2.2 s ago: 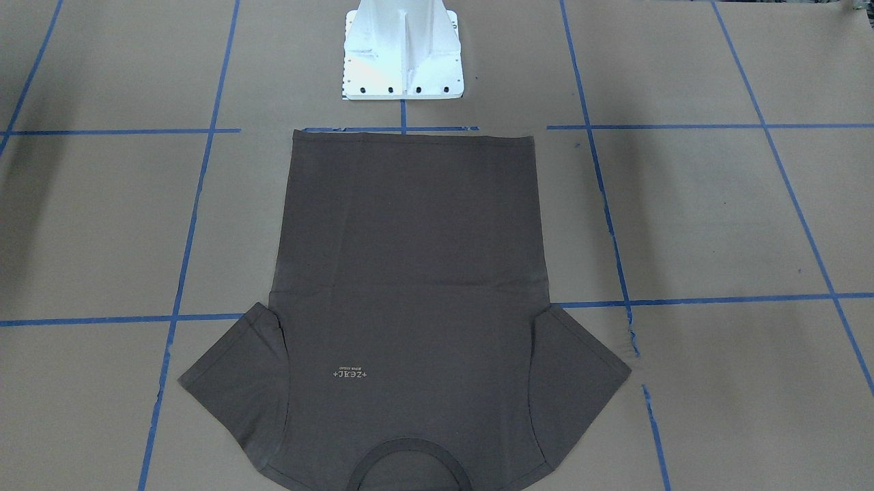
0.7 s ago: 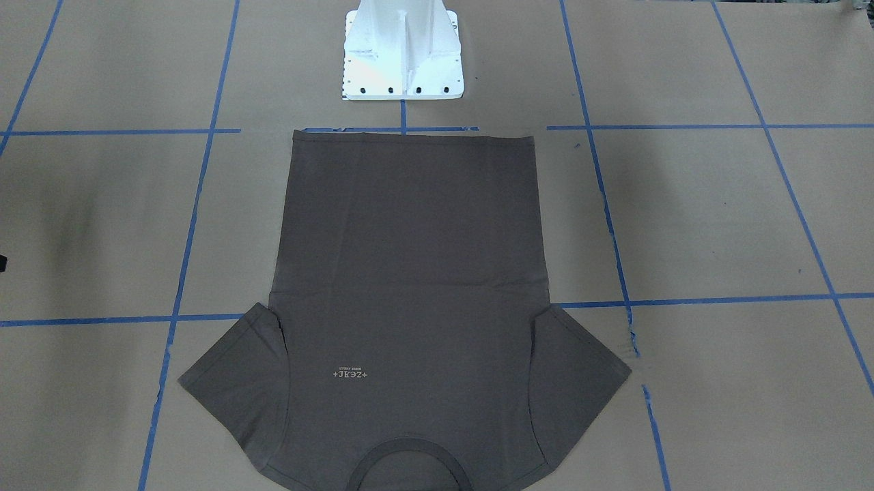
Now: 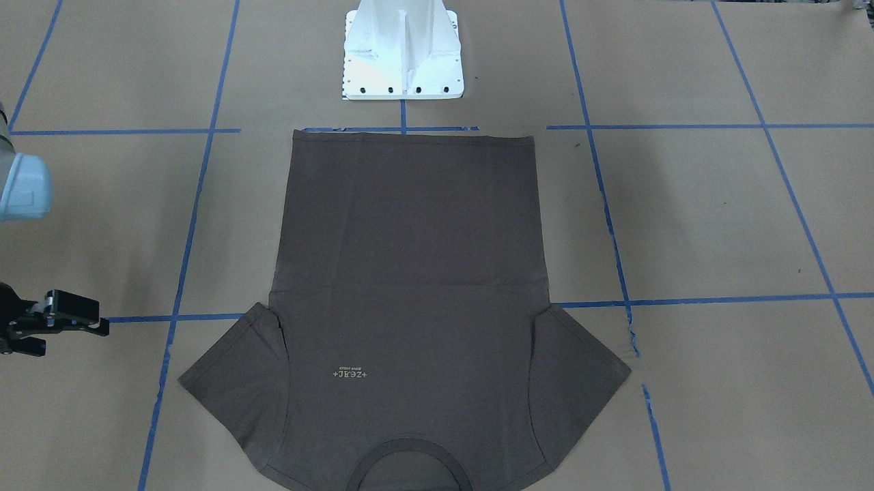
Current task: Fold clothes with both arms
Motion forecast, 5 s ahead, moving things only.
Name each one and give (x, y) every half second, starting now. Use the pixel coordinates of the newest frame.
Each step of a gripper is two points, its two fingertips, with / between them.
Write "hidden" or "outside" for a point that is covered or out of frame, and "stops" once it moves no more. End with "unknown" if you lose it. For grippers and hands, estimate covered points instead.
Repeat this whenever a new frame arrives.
robot's left gripper: outside outside outside outside outside outside outside outside outside outside outside/(824, 250)
robot's right gripper: (106, 327)/(47, 346) (183, 356)/(127, 368) (212, 366)/(157, 376) (215, 367)/(161, 376) (211, 369)/(161, 376) (195, 374)/(186, 375) (205, 375)/(204, 375) (276, 358)/(275, 358) (343, 352)/(342, 352) (364, 346)/(337, 357) (343, 314)/(289, 329)

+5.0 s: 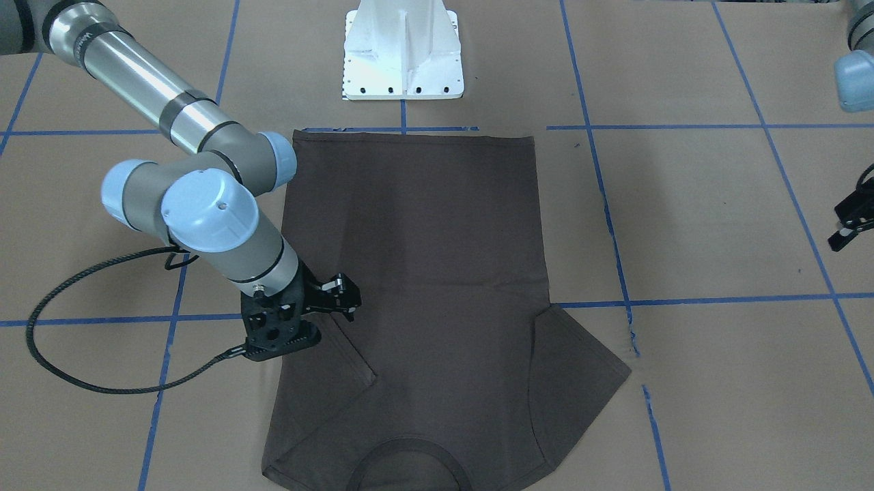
robot's left gripper: outside/(836, 247) (731, 294)/(678, 292) (675, 346)/(626, 352) (646, 363)/(600, 371) (641, 372)/(597, 379) (640, 374)/(599, 380) (638, 374)/(599, 380) (631, 377)/(604, 381) (612, 379)/(611, 379) (562, 383)/(560, 383) (495, 394)/(493, 395)
robot's right gripper: (350, 318)/(296, 334) (254, 247)/(193, 258) (211, 222)/(148, 236) stops

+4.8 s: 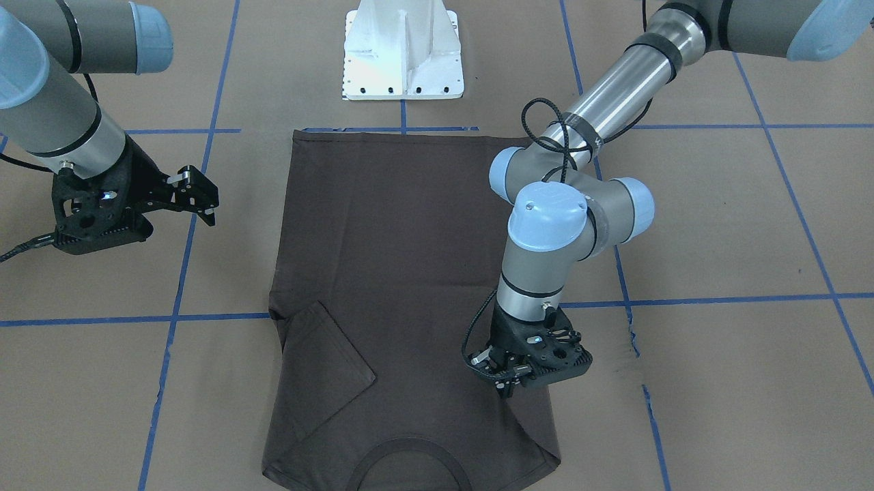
robot's left gripper: (508, 392)/(506, 393) (491, 391)/(478, 394) (489, 360)/(442, 365) (541, 277)/(487, 274) (589, 224)/(534, 215) (586, 210)/(531, 199) (583, 208)/(527, 197) (581, 205)/(525, 193) (580, 200)/(524, 187) (583, 195)/(527, 182) (584, 194)/(527, 181)
robot's right gripper: (211, 221)/(148, 235) (210, 221)/(147, 235) (207, 219)/(145, 230) (232, 194)/(177, 199) (297, 171)/(252, 171) (319, 153)/(281, 151) (322, 145)/(284, 144) (317, 144)/(280, 141) (314, 141)/(277, 139) (307, 140)/(290, 139) (301, 139)/(300, 139)

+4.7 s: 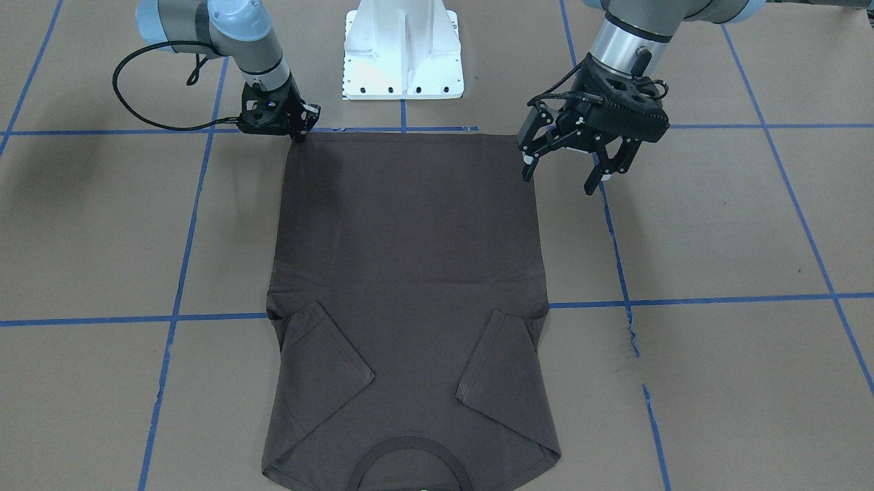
dark brown T-shirt: (410, 318) (409, 318) (408, 317) (408, 317) (408, 316) (408, 316) (408, 316) (410, 315) (412, 312) (415, 299) (419, 282)
robot's left gripper: (583, 194)/(527, 181) (584, 194)/(528, 182) (555, 163)/(508, 161) (544, 130)/(506, 138) (540, 128)/(505, 141) (541, 131)/(506, 144) (539, 133)/(505, 147) (525, 140)/(508, 146) (514, 142)/(513, 142) (507, 134)/(505, 135) (511, 100)/(510, 100)
robot's right gripper: (303, 140)/(295, 140) (304, 138)/(302, 138) (312, 130)/(311, 130) (317, 122)/(315, 122) (320, 121)/(319, 122) (319, 123)/(318, 123) (319, 123)/(318, 123) (319, 123)/(318, 123) (318, 124)/(317, 124) (317, 124)/(316, 124) (309, 103)/(308, 103)

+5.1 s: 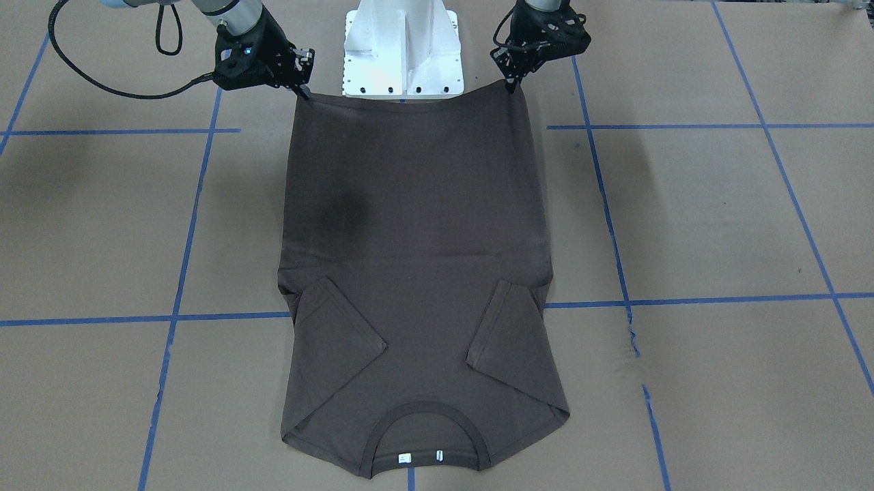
dark brown T-shirt: (419, 278) (418, 224) (421, 241) (424, 267) (426, 290) (429, 295) (430, 299) stops
robot's left gripper: (510, 90)/(508, 91) (505, 41)/(504, 41) (522, 66)/(520, 67) (544, 163)/(542, 163) (570, 250)/(568, 250) (575, 296)/(573, 297) (572, 329)/(571, 329) (573, 333)/(571, 334) (573, 336)/(571, 337) (583, 332)/(557, 341) (586, 319)/(539, 333)
robot's right gripper: (306, 95)/(305, 95) (289, 50)/(288, 50) (288, 94)/(286, 94) (278, 175)/(276, 176) (275, 247)/(274, 248) (291, 305)/(289, 305) (297, 337)/(296, 337) (300, 343)/(298, 343) (302, 349)/(300, 349) (316, 349)/(288, 348) (330, 283)/(283, 282)

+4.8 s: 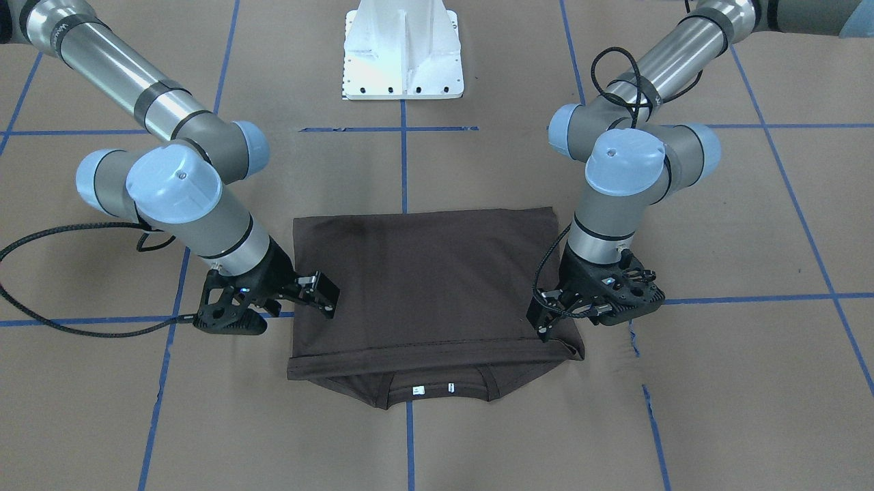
dark brown T-shirt: (432, 301) (432, 301) (432, 301) (432, 301) (394, 259) (355, 215) (333, 191) (332, 190) (332, 190) (332, 191) (345, 199)
robot's left gripper: (590, 323)/(543, 338) (581, 312)/(533, 325) (578, 307)/(530, 321) (578, 305)/(530, 319) (576, 305)/(528, 318) (569, 300)/(521, 313) (548, 282)/(500, 293) (508, 206)/(470, 217) (485, 171)/(454, 183) (477, 166)/(452, 178) (466, 173)/(463, 174)
robot's right gripper: (329, 313)/(282, 312) (324, 251)/(280, 251) (326, 235)/(286, 236) (312, 236)/(305, 236) (298, 220)/(297, 220) (269, 123)/(269, 123) (284, 78)/(272, 79) (311, 101)/(274, 107) (315, 113)/(275, 122) stops

